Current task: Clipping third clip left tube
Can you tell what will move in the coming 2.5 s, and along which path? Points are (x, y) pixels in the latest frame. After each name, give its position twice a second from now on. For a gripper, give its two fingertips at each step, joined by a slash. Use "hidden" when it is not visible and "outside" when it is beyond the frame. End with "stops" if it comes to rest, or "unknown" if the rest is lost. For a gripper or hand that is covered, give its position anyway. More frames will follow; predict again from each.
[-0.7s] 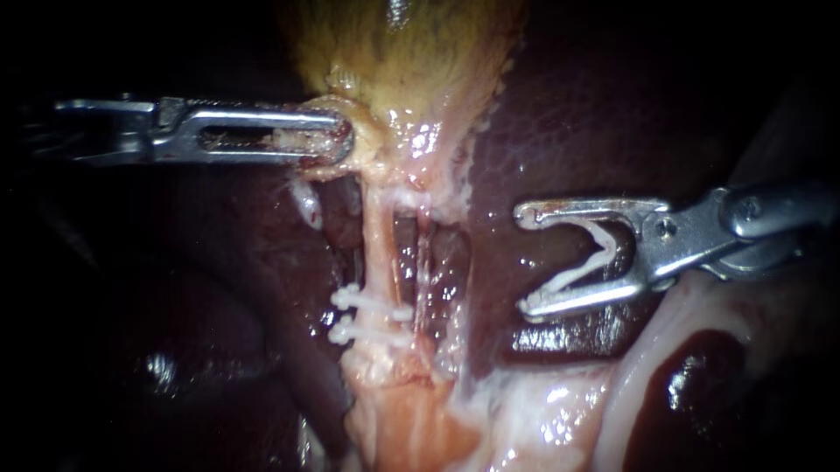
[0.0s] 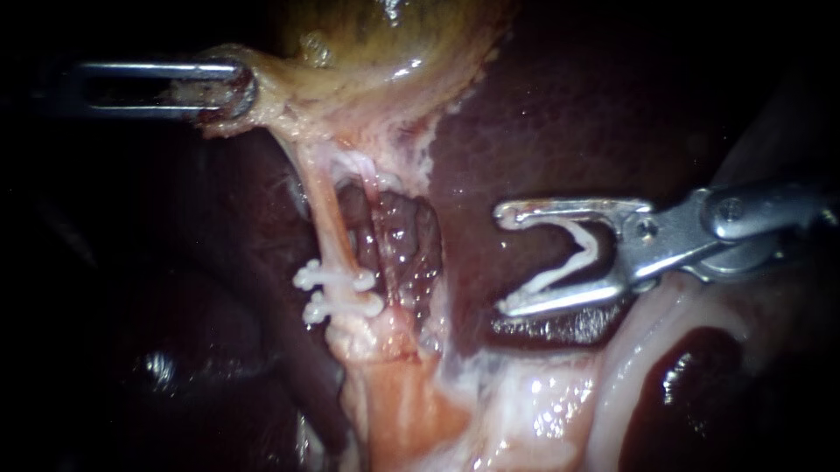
white surgical clip: (554, 253) (417, 246) (375, 243) (310, 239) (302, 225) (306, 224)
right gripper: (496, 214)/(500, 308) (369, 208)/(356, 291) (329, 214)/(322, 282) (266, 208)/(252, 279) (254, 203)/(244, 252) (253, 218)/(252, 236)

